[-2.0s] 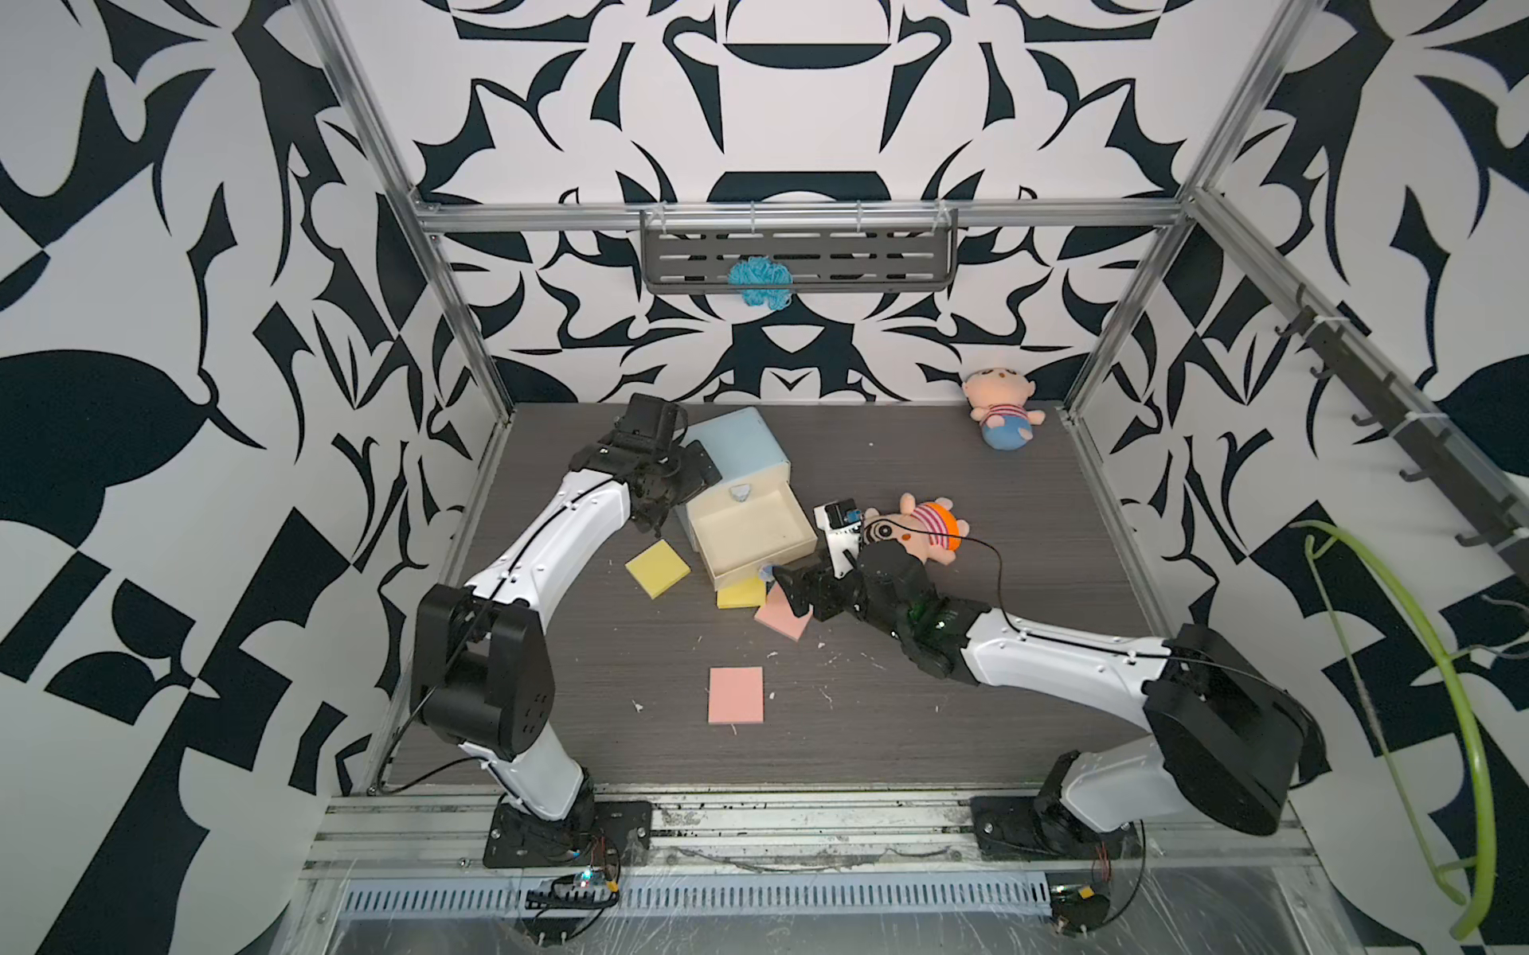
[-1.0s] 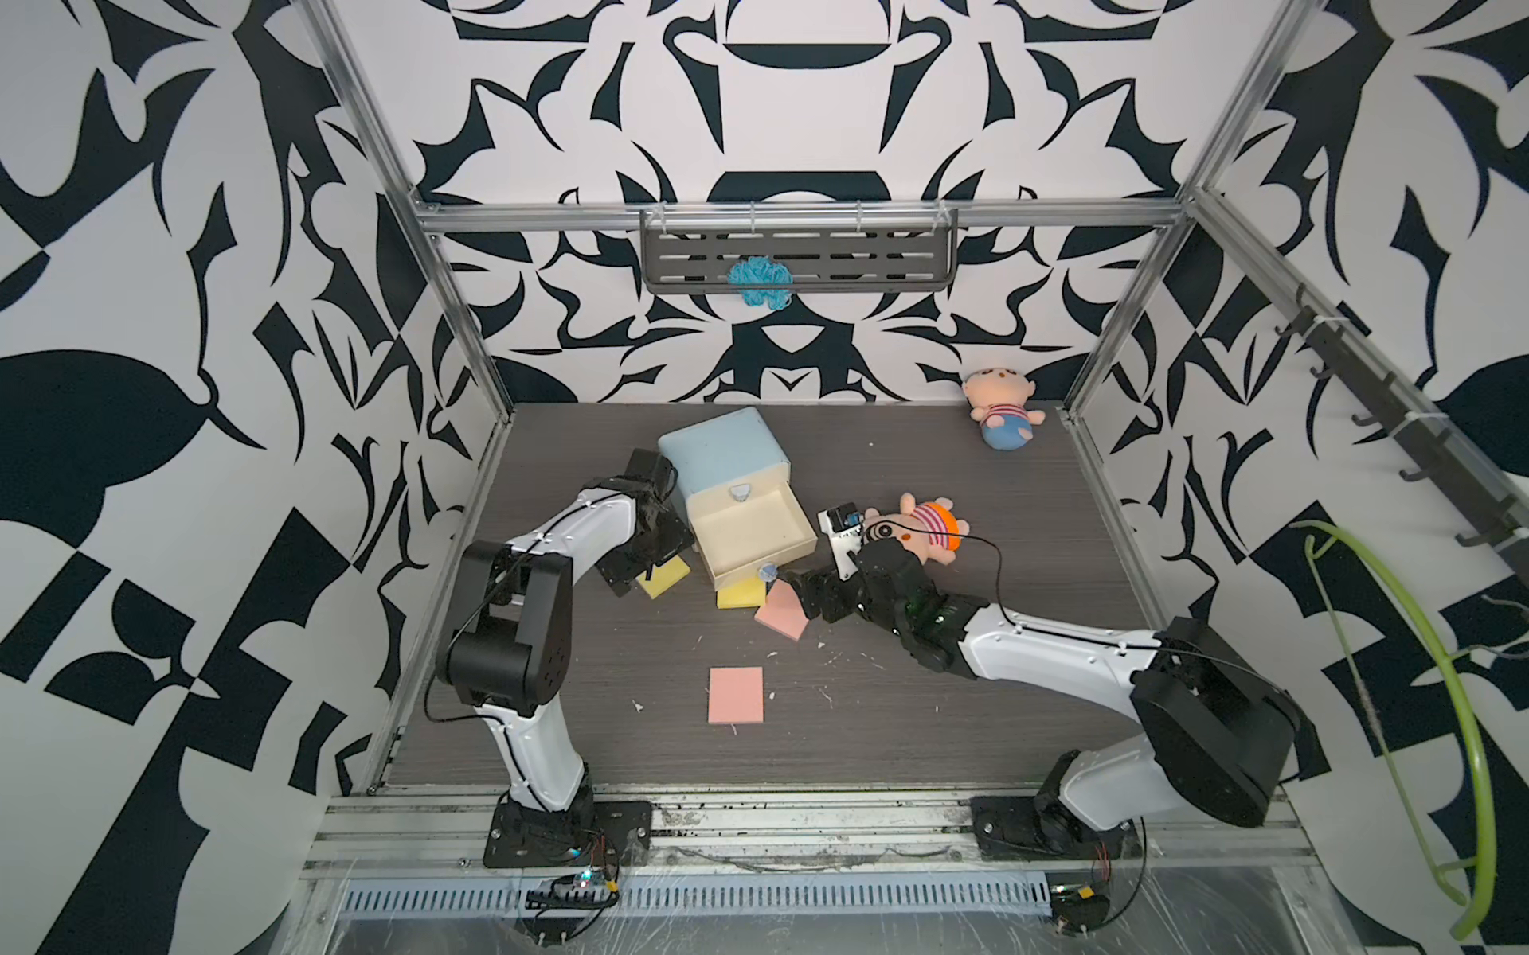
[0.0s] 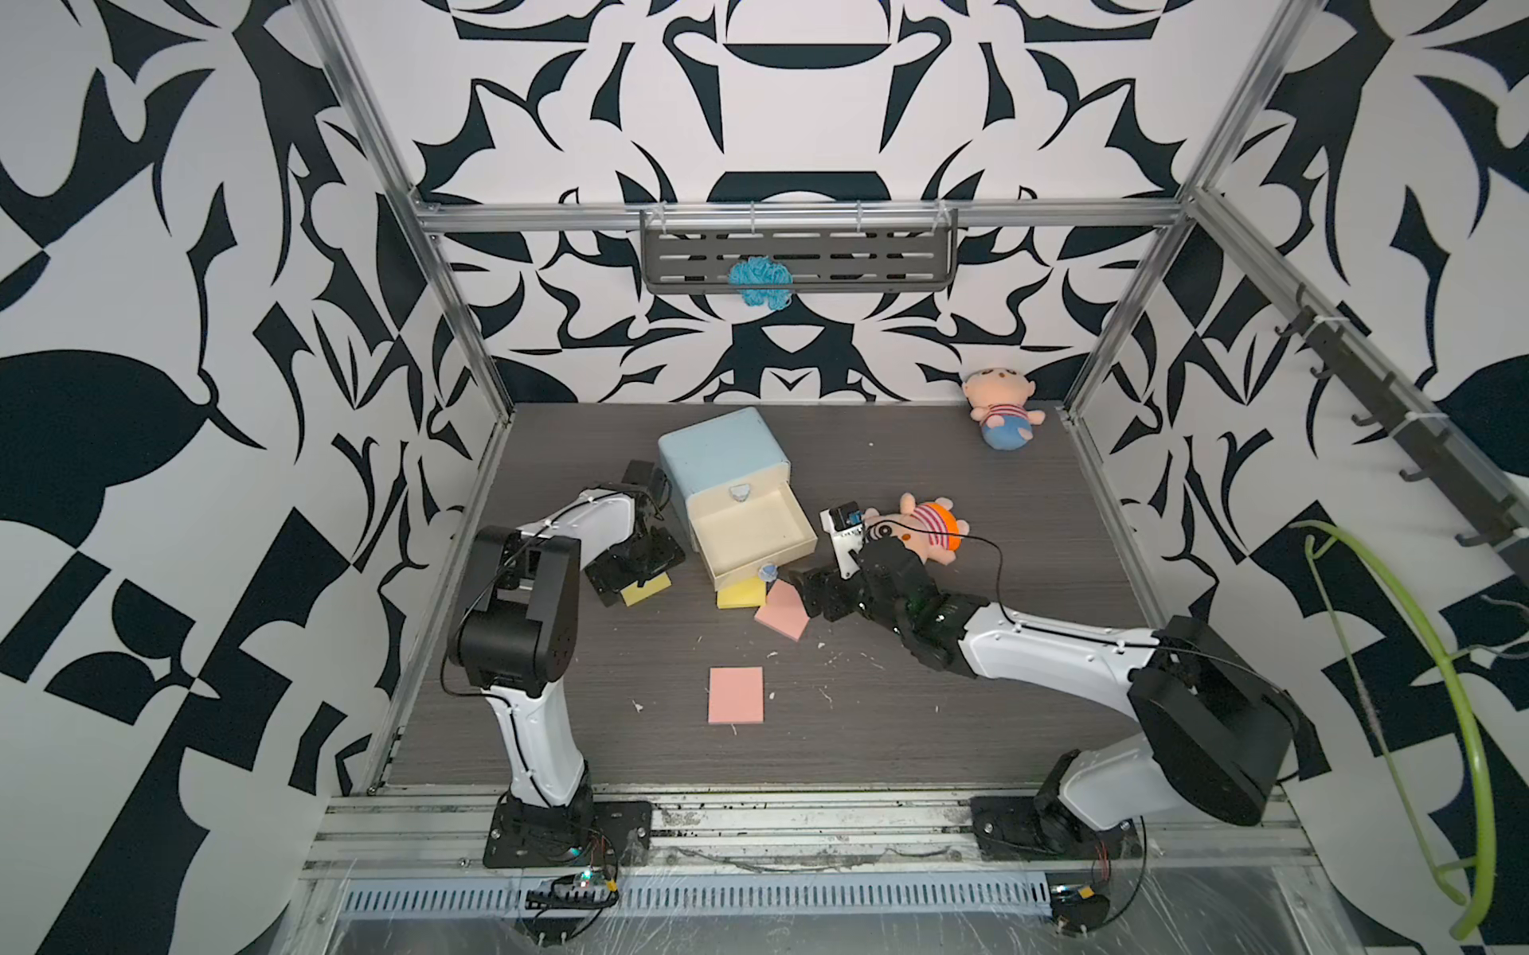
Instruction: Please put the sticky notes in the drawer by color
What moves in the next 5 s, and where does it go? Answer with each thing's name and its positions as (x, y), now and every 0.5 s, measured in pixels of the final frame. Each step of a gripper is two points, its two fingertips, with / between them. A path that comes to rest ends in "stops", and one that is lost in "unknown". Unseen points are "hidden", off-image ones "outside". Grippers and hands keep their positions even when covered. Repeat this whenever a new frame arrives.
yellow sticky note pad: (643, 580) (641, 580) (638, 576) (658, 560) (678, 549) (683, 547) (692, 544) (723, 535) (749, 529) (732, 544) (733, 548)
robot's left gripper: (615, 598)/(665, 568) (621, 594)/(660, 570) (617, 596)/(656, 571) (641, 572)/(678, 539) (668, 559)/(700, 523) (674, 554)/(704, 518) (668, 556)/(705, 513) (643, 510)/(695, 485) (662, 507)/(716, 518) (662, 512)/(716, 526) (661, 507)/(714, 501)
robot's right gripper: (790, 574)/(832, 557) (790, 574)/(832, 557) (778, 577)/(817, 559) (709, 568)/(742, 561) (683, 540)/(711, 540) (677, 537)/(693, 540) (681, 538)/(686, 539) (735, 541)/(741, 543) (750, 536)/(756, 537) (726, 530)/(763, 536) (776, 541)/(817, 536)

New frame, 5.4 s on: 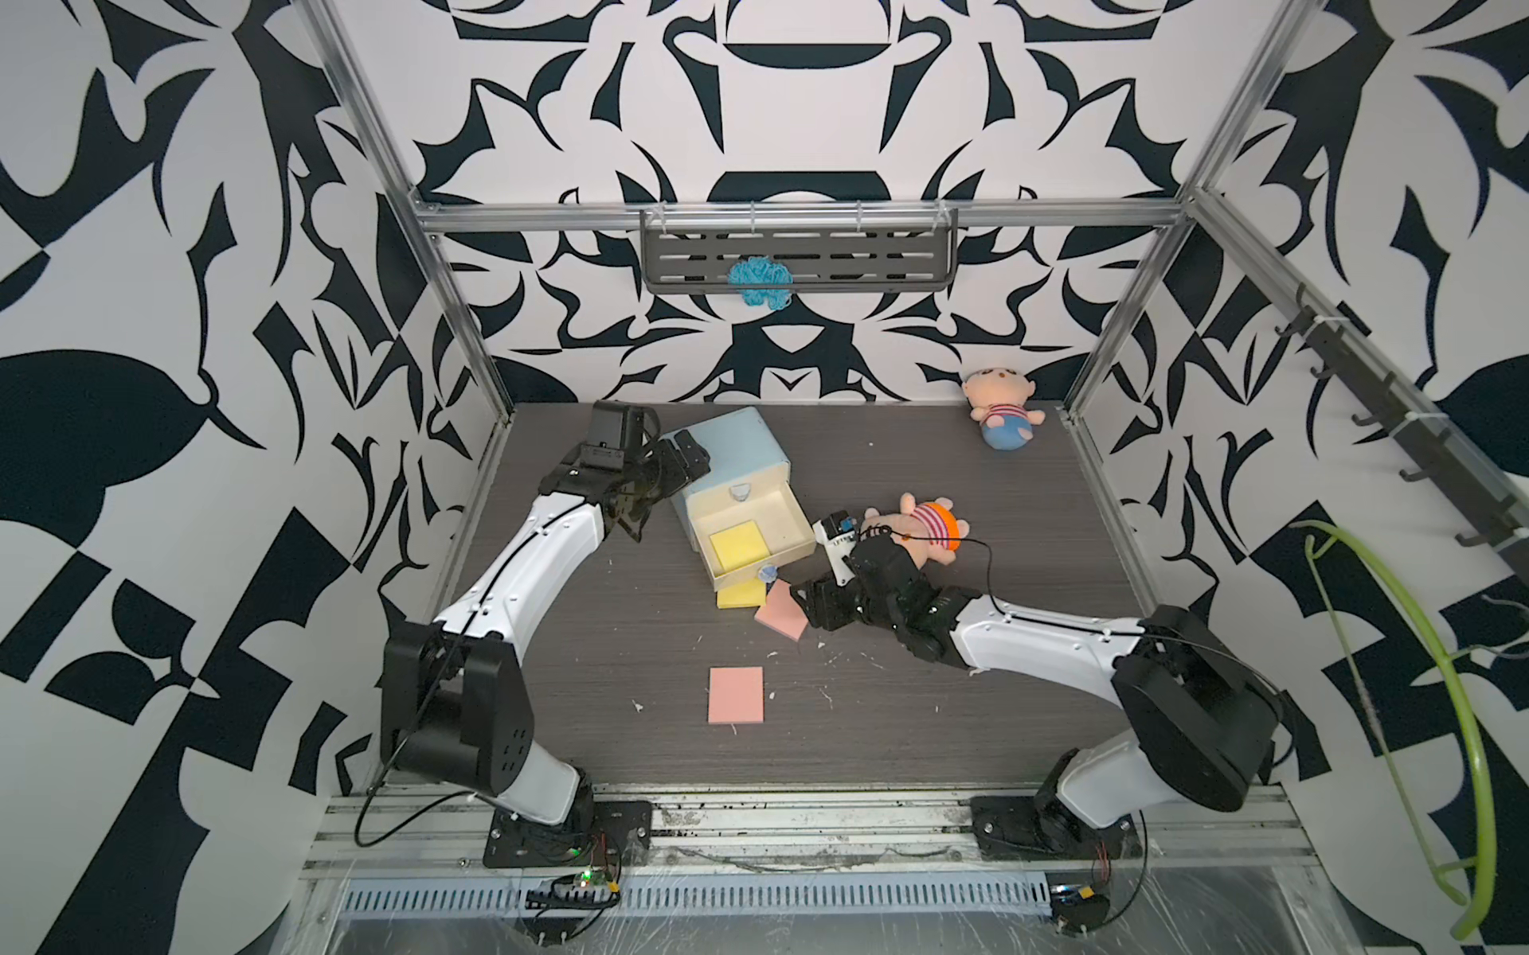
robot's left gripper: (659, 488)/(707, 456) (661, 492)/(708, 457) (647, 512)/(696, 478) (639, 531)/(690, 498) (611, 555)/(666, 524) (678, 617)/(741, 621) (680, 614)/(739, 625) (692, 603)/(749, 614) (691, 595)/(746, 604) (692, 605)/(744, 613) (678, 627)/(737, 632)
robot's right gripper: (791, 591)/(822, 579) (778, 596)/(791, 592) (771, 582)/(780, 579) (751, 581)/(758, 579) (742, 607)/(749, 605) (806, 588)/(813, 587) (798, 577)/(838, 571) stops

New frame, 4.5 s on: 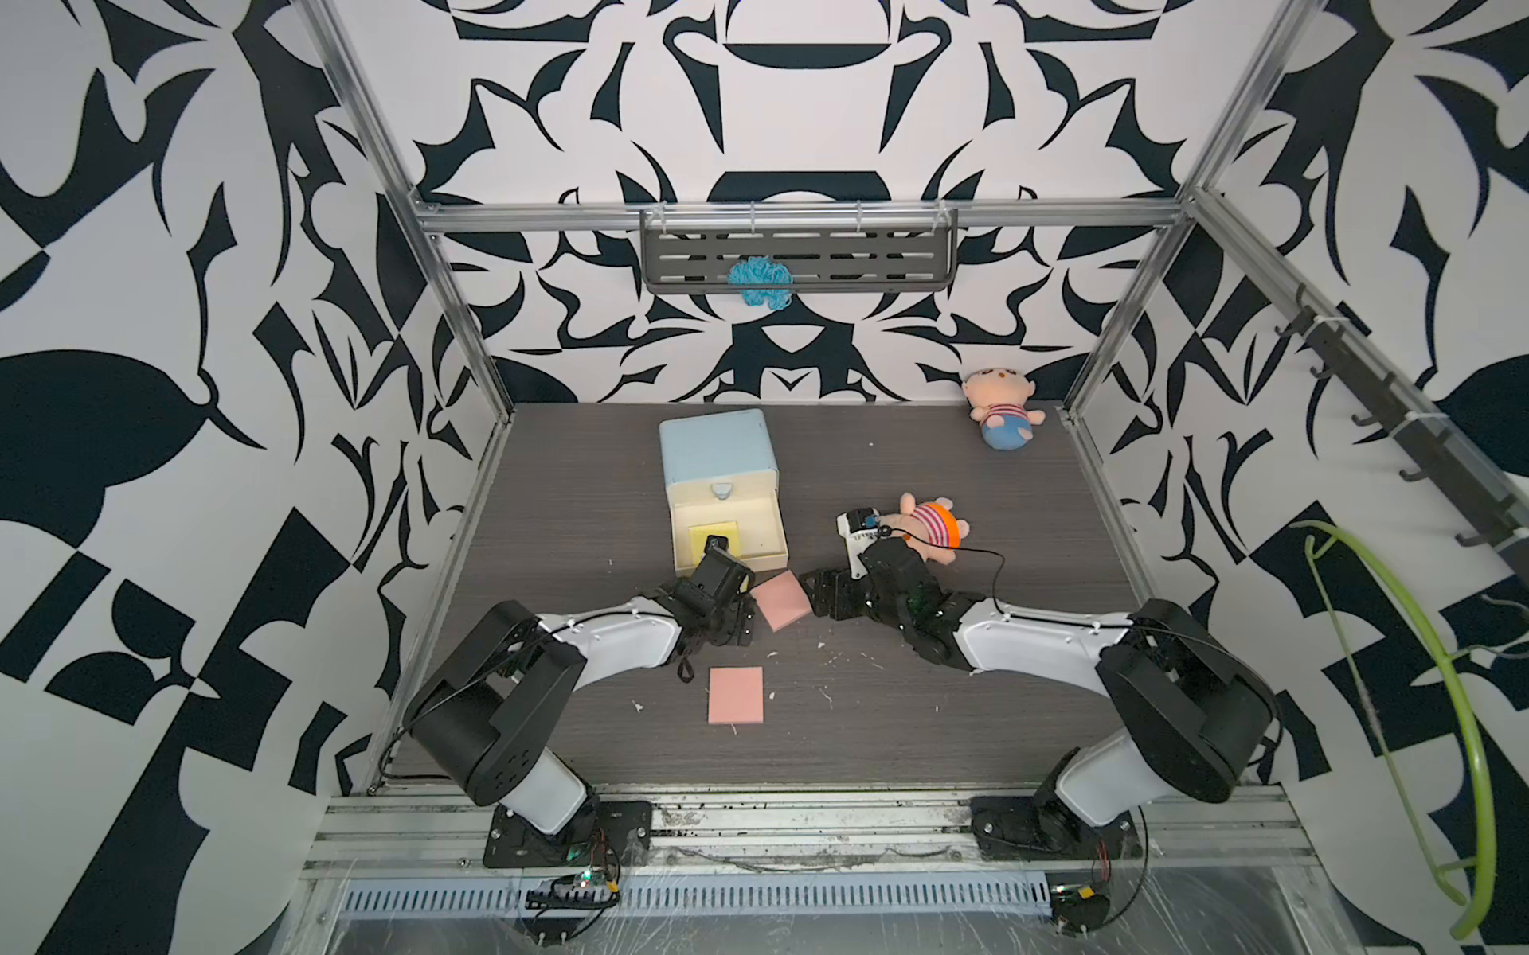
yellow sticky note pad: hidden hidden hidden hidden hidden hidden (715, 598) (729, 596) (739, 597) stops
robot's left gripper: (692, 607)/(745, 615) (677, 626)/(737, 631) (694, 606)/(752, 608) (700, 598)/(749, 598) (696, 611)/(739, 609) (683, 639)/(729, 635) (685, 623)/(732, 620) (700, 622)/(745, 625) (706, 620)/(750, 623) (711, 619)/(756, 623) (717, 614)/(761, 619)
robot's right gripper: (800, 580)/(840, 574) (798, 582)/(836, 576) (799, 584)/(837, 578) (798, 582)/(836, 576) (795, 583)/(833, 578) (782, 585)/(817, 584) (751, 576)/(778, 583) (725, 584)/(746, 597) (736, 571)/(757, 584) (747, 559)/(769, 575) (737, 584)/(760, 599)

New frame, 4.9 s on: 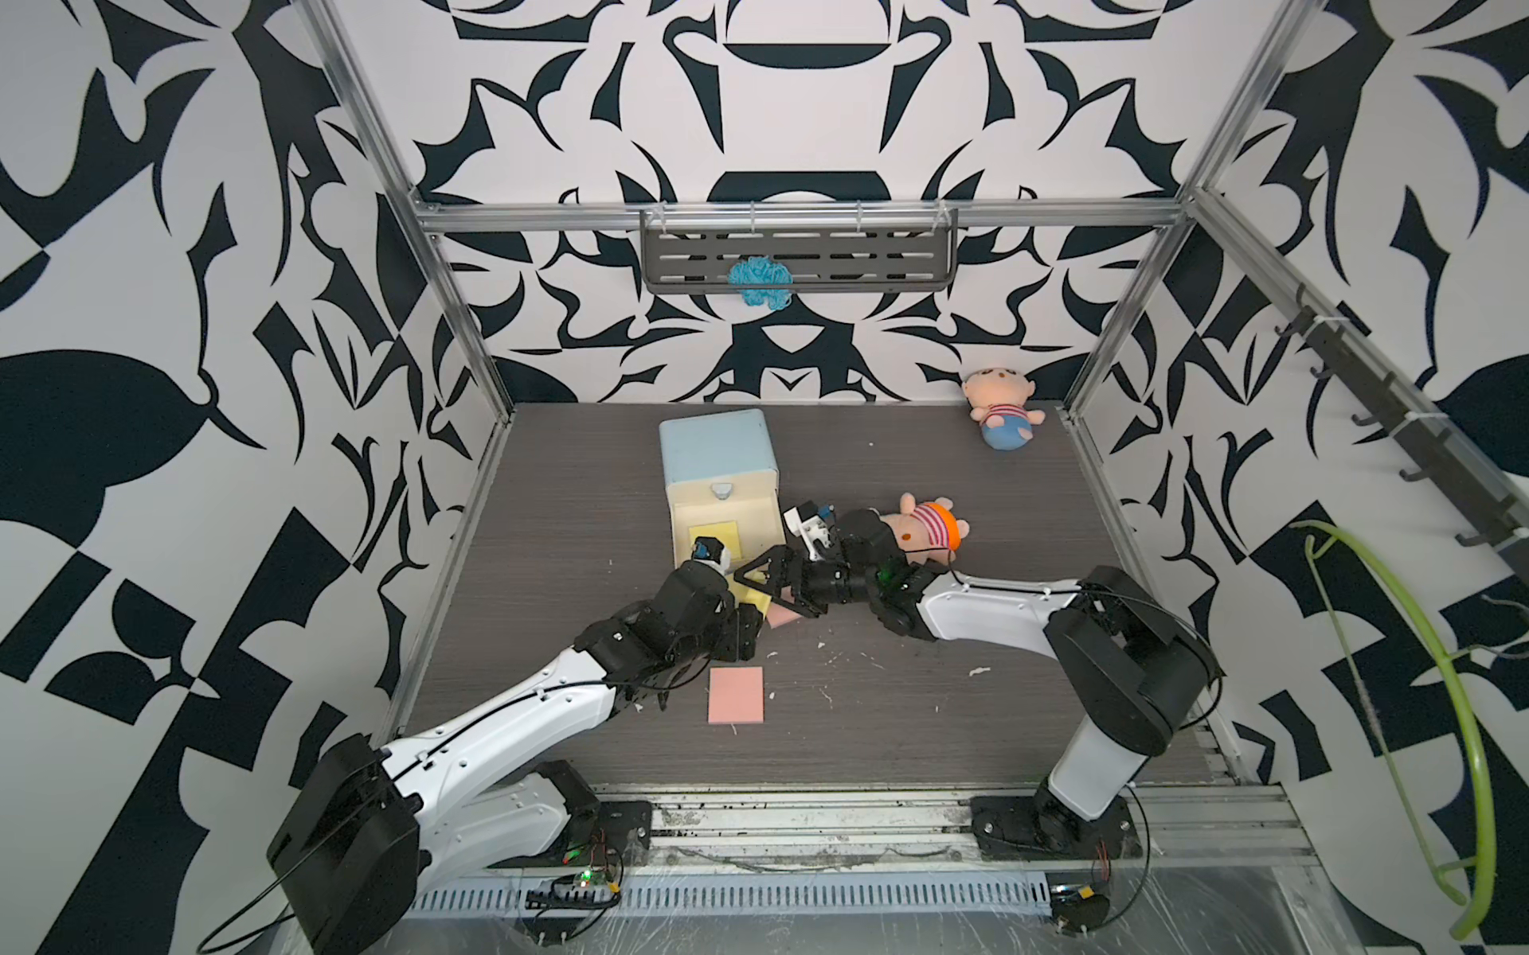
yellow sticky note pad: (748, 594) (755, 599) (760, 584) (764, 568) (761, 554) (746, 543) stops
robot's left gripper: (717, 614)/(761, 619) (718, 617)/(763, 623) (720, 614)/(770, 622) (687, 576)/(749, 584) (633, 566)/(696, 553) (638, 569)/(699, 556) (643, 569)/(704, 556) (645, 566)/(705, 552) (632, 503)/(686, 474) (659, 469)/(697, 449) (664, 468)/(695, 452)
robot's right gripper: (736, 576)/(763, 593) (746, 593)/(756, 600) (752, 589)/(757, 592) (778, 566)/(782, 569) (769, 525)/(773, 529) (750, 522)/(755, 526) (746, 508)/(778, 526) (764, 532)/(779, 535) (753, 602)/(775, 594) (733, 612)/(755, 602) (723, 591)/(741, 581)

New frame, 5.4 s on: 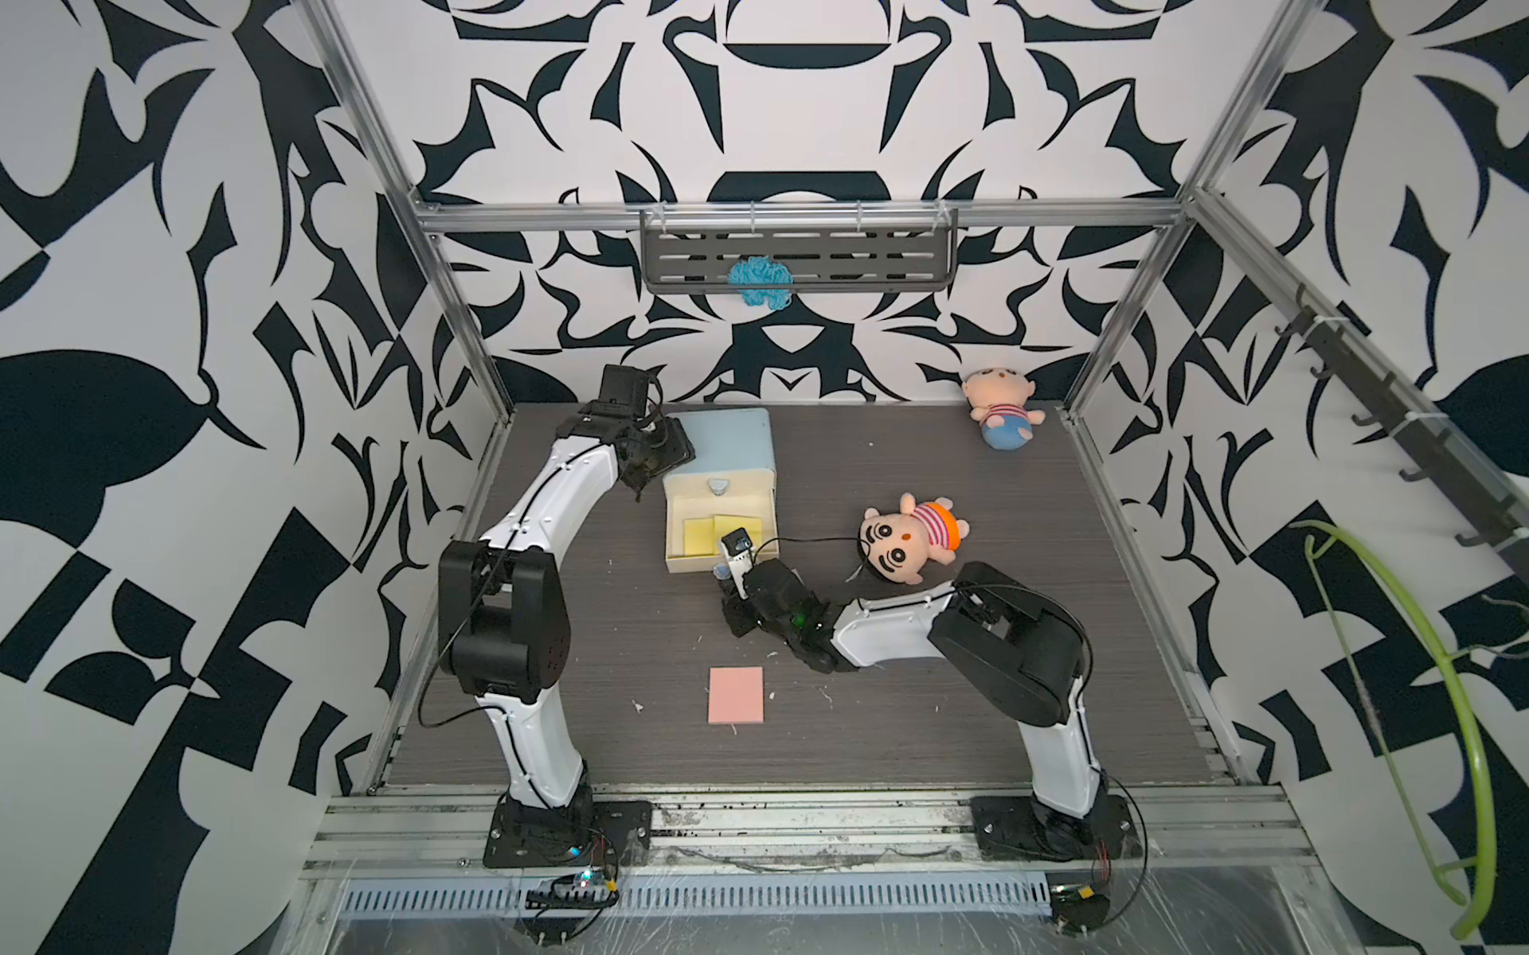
cream drawer with blue knob: (722, 532) (723, 507) (724, 487) stops
cream drawer with blue knob: hidden hidden (726, 504) (726, 504) (726, 504) (726, 504) (726, 504) (731, 514) (734, 527) (735, 535) (736, 539)
robot's right gripper: (722, 581)/(732, 575) (729, 544)/(737, 540) (727, 515)/(735, 512) (728, 512)/(752, 505) (726, 522)/(751, 520) (719, 522)/(742, 521) (722, 521)/(736, 520) (727, 534)/(741, 532) (738, 559)/(751, 555) (735, 568)/(750, 564) (731, 574)/(771, 559)

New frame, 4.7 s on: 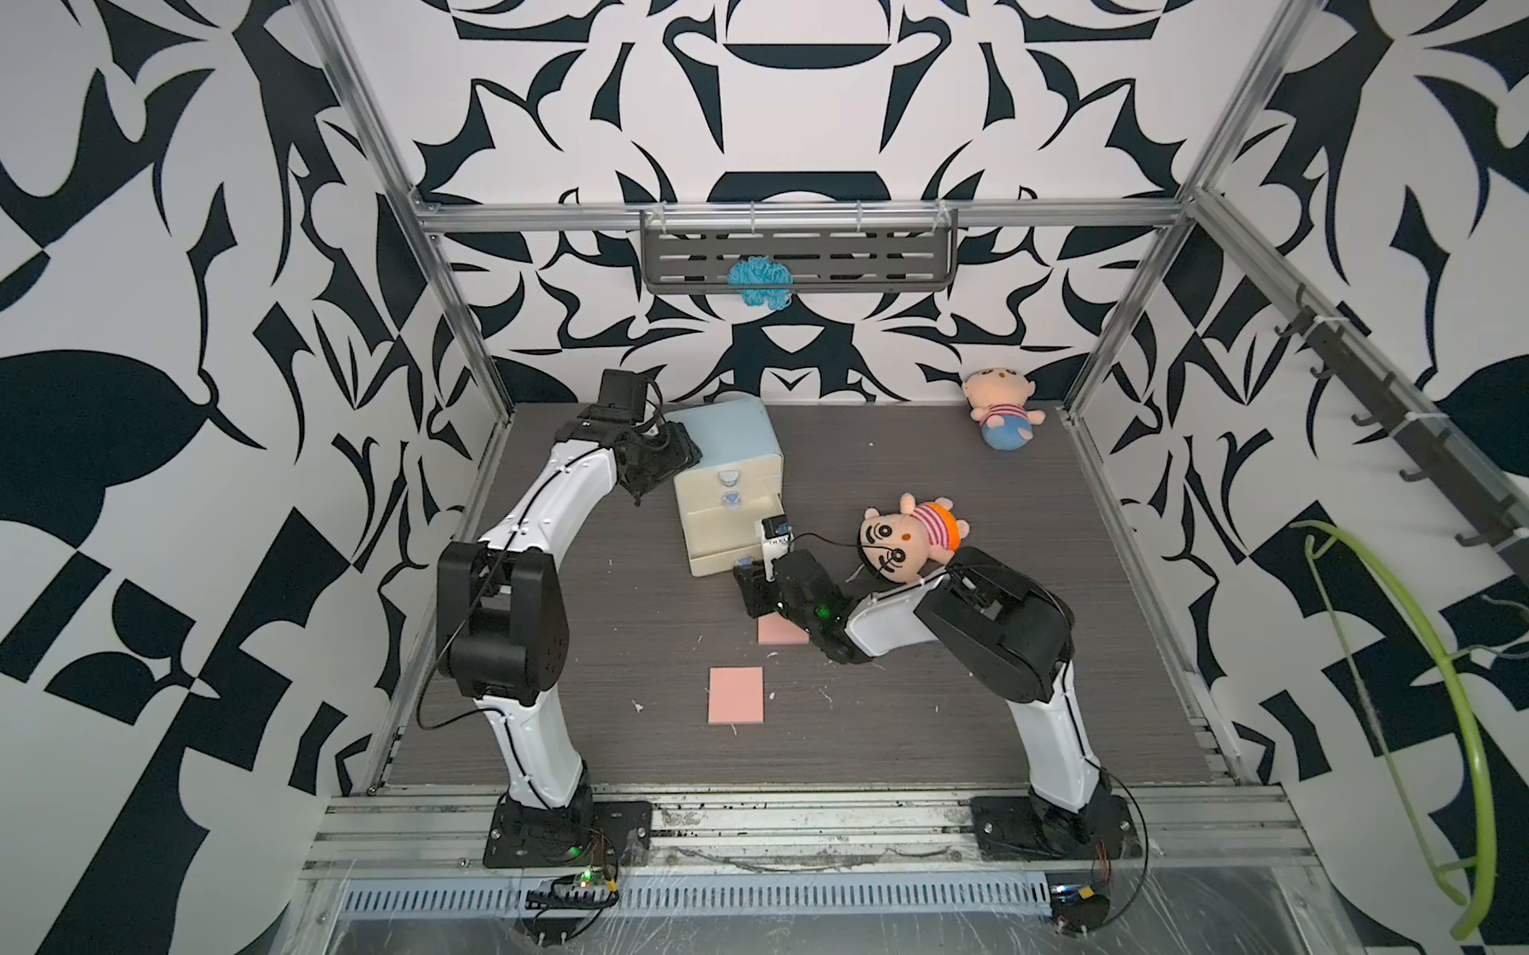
robot's left gripper: (673, 472)/(702, 456) (672, 475)/(707, 456) (643, 497)/(698, 473) (620, 546)/(682, 545) (626, 552)/(686, 577) (625, 563)/(683, 597) (627, 563)/(685, 598) (634, 565)/(689, 601) (638, 571)/(691, 611) stops
robot's right gripper: (734, 571)/(752, 566) (741, 580)/(791, 562) (782, 601)/(842, 585) (758, 627)/(814, 609) (752, 631)/(806, 616) (760, 628)/(818, 615) (763, 627)/(813, 617) (763, 624)/(809, 615) (748, 584)/(795, 574) (736, 531)/(780, 524) (730, 537)/(782, 527)

